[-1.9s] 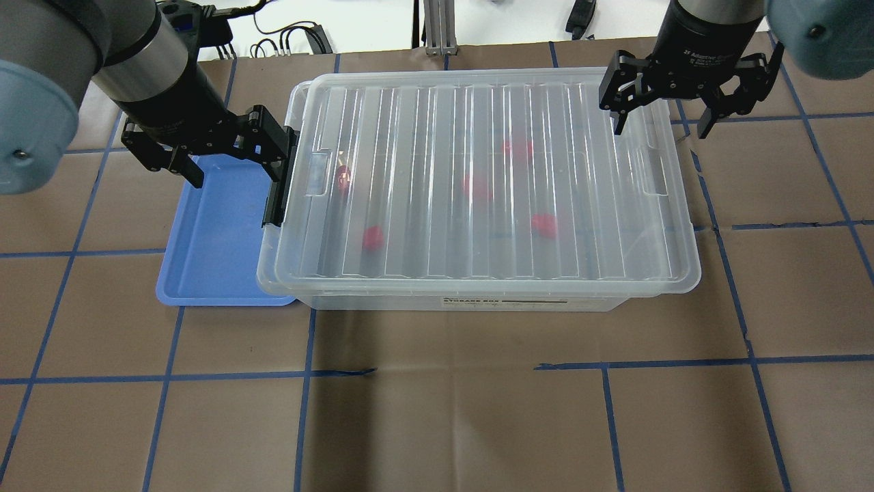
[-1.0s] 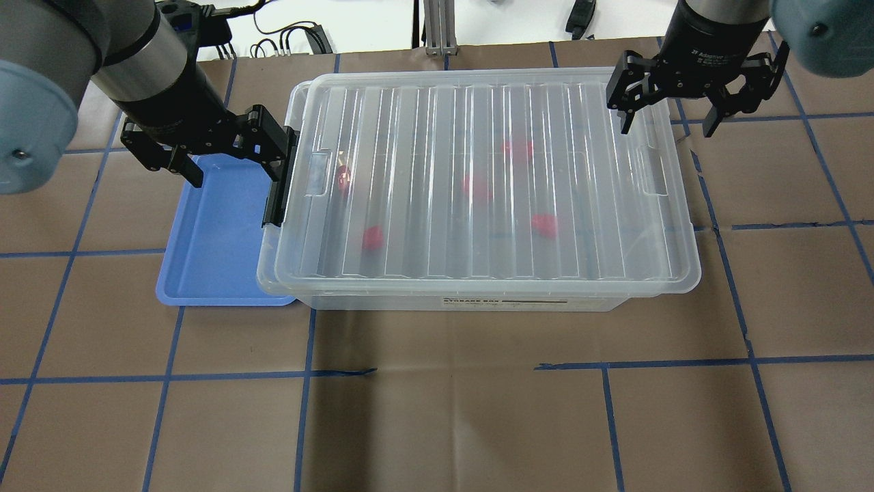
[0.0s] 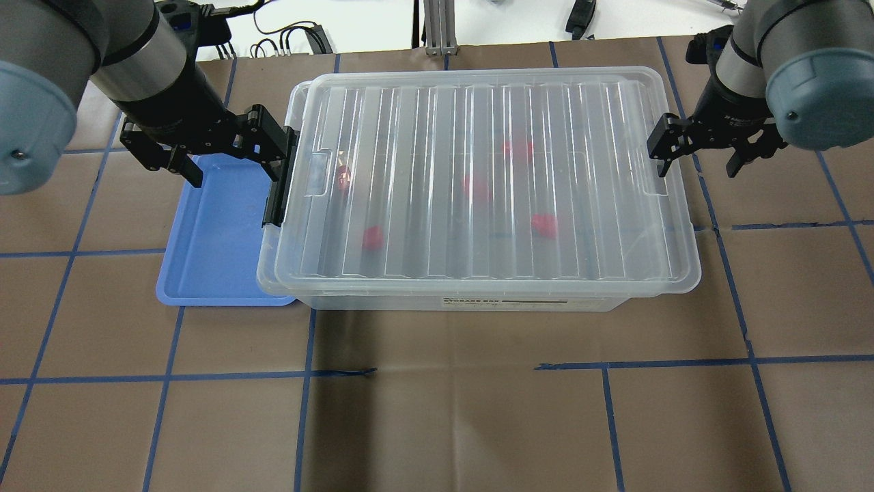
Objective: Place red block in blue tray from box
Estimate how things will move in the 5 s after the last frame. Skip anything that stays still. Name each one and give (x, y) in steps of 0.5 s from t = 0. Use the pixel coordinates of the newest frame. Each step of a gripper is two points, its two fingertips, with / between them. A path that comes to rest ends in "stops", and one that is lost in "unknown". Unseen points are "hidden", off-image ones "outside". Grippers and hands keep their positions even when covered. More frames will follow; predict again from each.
clear plastic box lid: (485, 178) (485, 178) (525, 178) (577, 179) (619, 178) (631, 178) stops
robot's left gripper: (205, 181)/(275, 175) (205, 181)/(275, 175) (204, 181)/(275, 175) (205, 181)/(275, 175) (211, 182)/(278, 185) (228, 169)/(270, 205) (270, 153)/(284, 203) (324, 159)/(336, 206) (349, 191)/(361, 234) (364, 210)/(375, 251) (368, 223)/(374, 243)
robot's right gripper: (662, 171)/(727, 172) (668, 192)/(730, 192) (703, 198)/(764, 195) (762, 203)/(823, 198) (822, 214)/outside (837, 205)/outside (820, 141)/outside (695, 116)/(776, 129) (630, 131)/(708, 138) stops

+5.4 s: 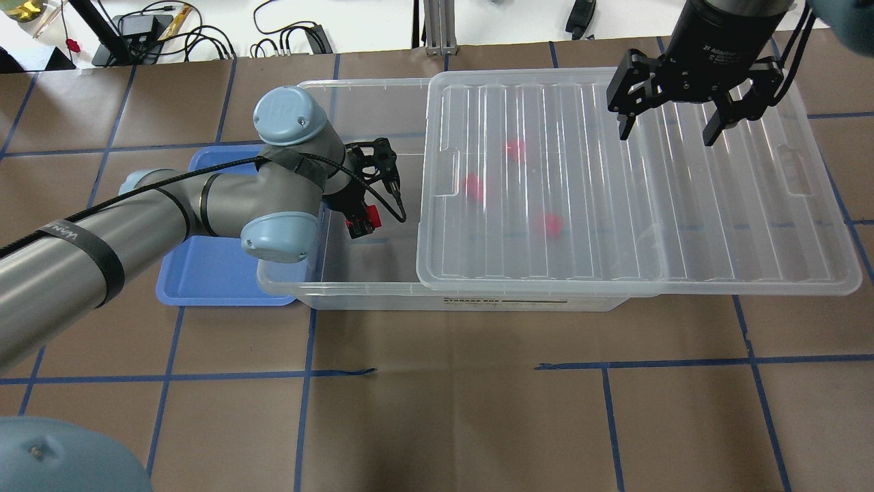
clear plastic box lid: (631, 178) (631, 178) (631, 178) (631, 178) (631, 178) (623, 178) (591, 179) (549, 178) (507, 176) (487, 176) (485, 176)
red block: (363, 219) (298, 195) (234, 171) (197, 171) (221, 216) (235, 231) stops
robot's left gripper: (363, 211)/(368, 227) (322, 158)/(328, 176) (222, 129)/(225, 147) (194, 168)/(192, 185) (227, 213)/(225, 228) (239, 212)/(234, 237) (230, 185)/(227, 225) (204, 154)/(215, 192) (187, 132)/(229, 155) (209, 128)/(279, 132) (212, 141)/(285, 136)
robot's right gripper: (625, 135)/(702, 141) (634, 134)/(711, 139) (759, 127)/(835, 129) outside (867, 200)/outside (828, 190)/outside (792, 205)/(852, 214) (750, 203)/(809, 212) (708, 198)/(767, 206) (692, 181)/(753, 188) (689, 126)/(759, 137)

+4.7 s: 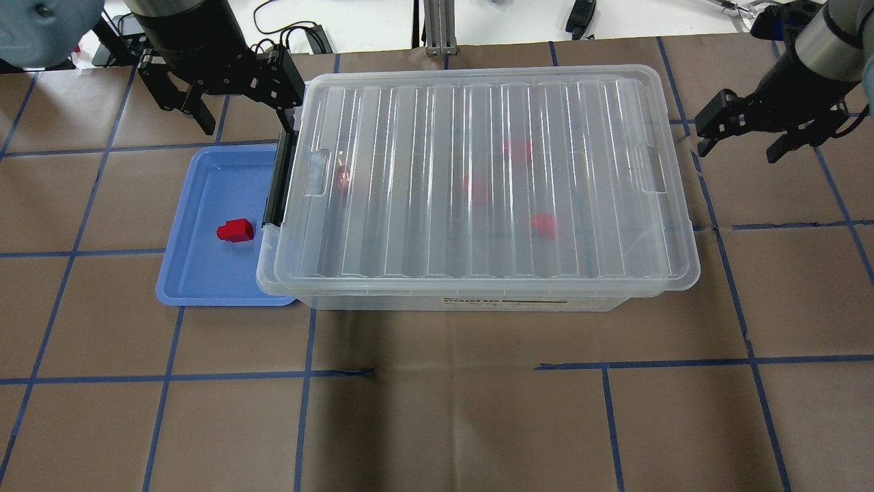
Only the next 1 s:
robot's left gripper: (215, 130)/(287, 128) (206, 152)/(279, 146) (208, 157)/(279, 149)
robot's right gripper: (701, 153)/(765, 160) (648, 125)/(720, 135) (607, 125)/(680, 134)

